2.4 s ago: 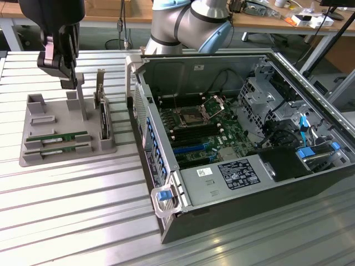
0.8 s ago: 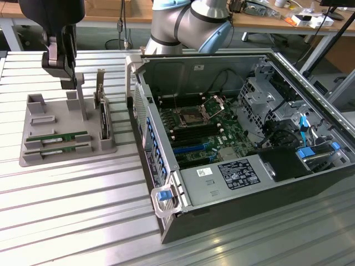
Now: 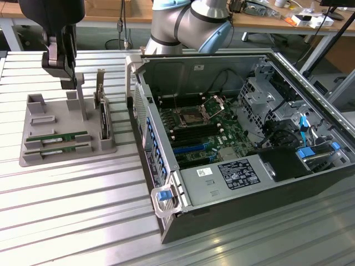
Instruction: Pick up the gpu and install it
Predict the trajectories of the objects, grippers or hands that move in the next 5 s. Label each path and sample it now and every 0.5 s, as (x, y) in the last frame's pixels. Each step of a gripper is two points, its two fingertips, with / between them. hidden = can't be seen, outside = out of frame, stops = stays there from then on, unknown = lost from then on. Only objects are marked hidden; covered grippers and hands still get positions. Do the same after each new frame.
gripper: (70, 86)/(70, 86) (70, 82)/(69, 90) (71, 82)/(69, 90) (71, 84)/(70, 92) (72, 87)/(70, 94) (72, 88)/(71, 96) (72, 90)/(71, 97) (73, 91)/(71, 99) (73, 92)/(72, 100) stops

